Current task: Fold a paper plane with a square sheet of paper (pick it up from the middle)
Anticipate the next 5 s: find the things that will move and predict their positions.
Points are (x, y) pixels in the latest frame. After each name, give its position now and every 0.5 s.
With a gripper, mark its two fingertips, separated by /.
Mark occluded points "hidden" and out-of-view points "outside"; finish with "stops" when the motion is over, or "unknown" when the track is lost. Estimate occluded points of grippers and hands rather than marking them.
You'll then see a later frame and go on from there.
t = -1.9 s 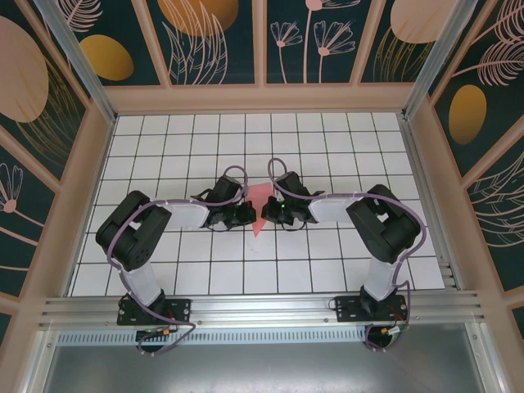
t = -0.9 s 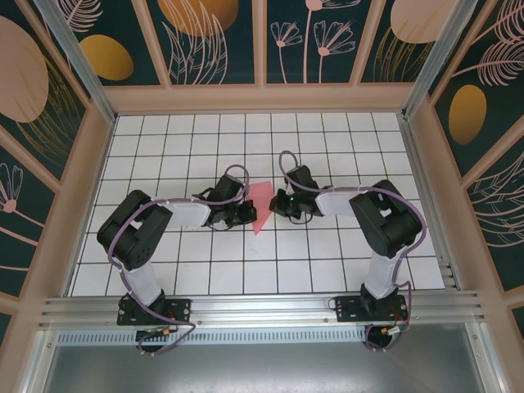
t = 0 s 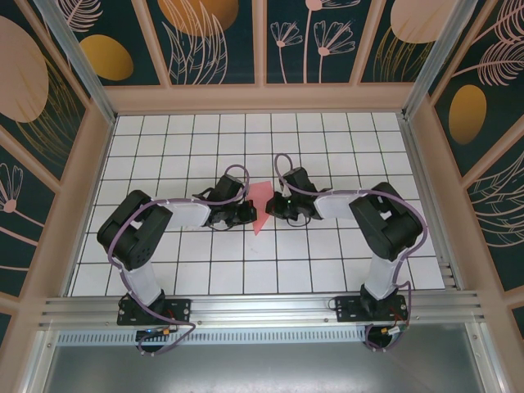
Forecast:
robot's left gripper: (254, 217)/(255, 217) (258, 210)/(259, 210) (261, 221)/(261, 221) (260, 225)/(260, 225) (252, 234)/(252, 234) (259, 216)/(259, 216) (263, 223)/(263, 223) (260, 228)/(260, 228) (257, 237)/(258, 237) (258, 229)/(259, 229) (256, 231)/(257, 231)

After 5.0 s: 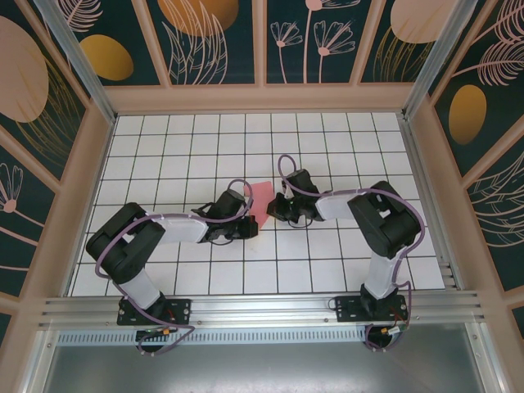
robot's left gripper: (256, 231)/(257, 231) (256, 231)/(257, 231) (256, 231)/(257, 231) (258, 231)/(258, 231) (258, 231)/(259, 231) (258, 219)/(260, 219) (255, 213)/(255, 213) (252, 213)/(252, 213) (249, 214)/(250, 214) stops
robot's right gripper: (268, 212)/(268, 212) (262, 218)/(262, 218) (260, 223)/(260, 223) (265, 218)/(265, 218) (277, 199)/(277, 199) (280, 193)/(286, 196) (275, 205)/(283, 209) (272, 204)/(278, 207) (268, 205)/(274, 208) (268, 203)/(274, 206) (264, 203)/(268, 206)

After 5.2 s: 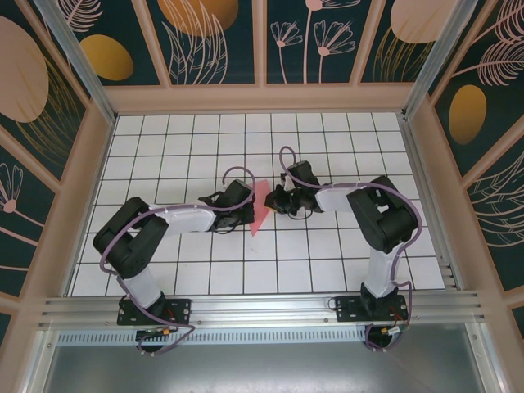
pink folded paper: (256, 204) (273, 188) (277, 196) (274, 202) (274, 201) (274, 203) (273, 205) stops
robot's left gripper: (247, 214)/(248, 214) (240, 193)/(257, 192) (245, 195)/(262, 202) (252, 207)/(262, 215) (259, 208)/(267, 216) (263, 211)/(265, 215) (262, 216)/(263, 217) (261, 217)/(262, 218) (259, 217)/(259, 217) (257, 217)/(258, 217) (253, 218)/(257, 217)
robot's right gripper: (265, 205)/(266, 206) (276, 187)/(276, 188) (279, 193)/(279, 194) (280, 201)/(280, 201) (277, 199)/(277, 199) (277, 201)/(277, 201) (279, 187)/(288, 197) (278, 197)/(288, 203) (271, 203)/(280, 207) (269, 202)/(277, 207) (267, 203)/(276, 208)

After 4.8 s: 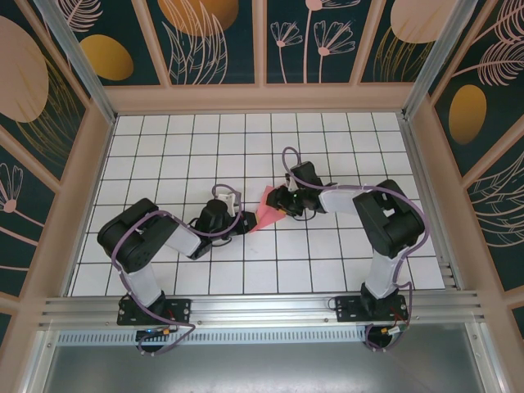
robot's left gripper: (256, 218)/(258, 218) (247, 205)/(255, 204) (259, 206)/(261, 206) (260, 212)/(261, 212) stops
robot's right gripper: (268, 203)/(276, 208) (267, 204)/(276, 208) (268, 205)/(277, 208) (269, 205)/(277, 208) (270, 206)/(277, 209) (271, 206)/(277, 209) (271, 206)/(277, 209) (271, 205)/(277, 208) (271, 192)/(273, 192) (266, 207)/(267, 207) (275, 203)/(275, 203)

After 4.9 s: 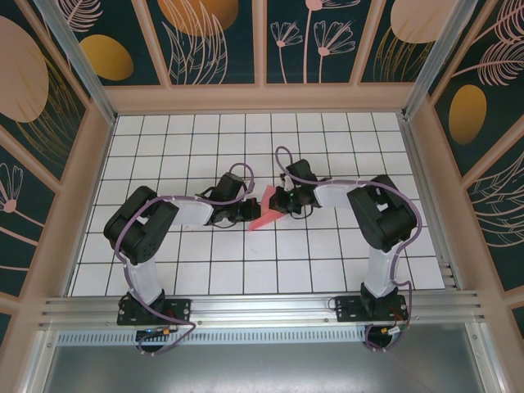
robot's left gripper: (259, 214)/(260, 214) (259, 214)/(260, 214) (259, 214)/(260, 214) (260, 213)/(260, 213) (260, 213)/(261, 213) (260, 213)/(261, 213) (260, 213)/(261, 213) (260, 201)/(263, 201) (263, 215)/(264, 215) (263, 219)/(264, 218) (260, 221)/(261, 221)
robot's right gripper: (271, 207)/(271, 207) (277, 195)/(277, 195) (270, 203)/(270, 203) (290, 186)/(290, 187) (269, 192)/(269, 192) (275, 196)/(275, 197) (269, 208)/(269, 208) stops

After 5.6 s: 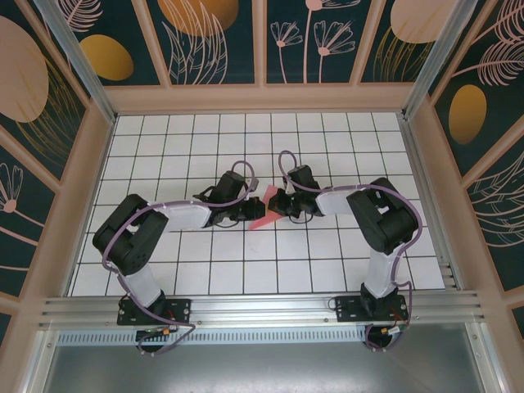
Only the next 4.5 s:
robot's left gripper: (264, 212)/(265, 212) (264, 217)/(264, 217) (261, 221)/(261, 221) (253, 230)/(254, 230) (253, 224)/(254, 224) stops
robot's right gripper: (269, 208)/(269, 208) (269, 208)/(269, 208) (269, 208)/(270, 208) (269, 209)/(270, 209) (269, 209)/(270, 209) (269, 209)/(269, 209) (269, 204)/(270, 204) (262, 217)/(263, 217) stops

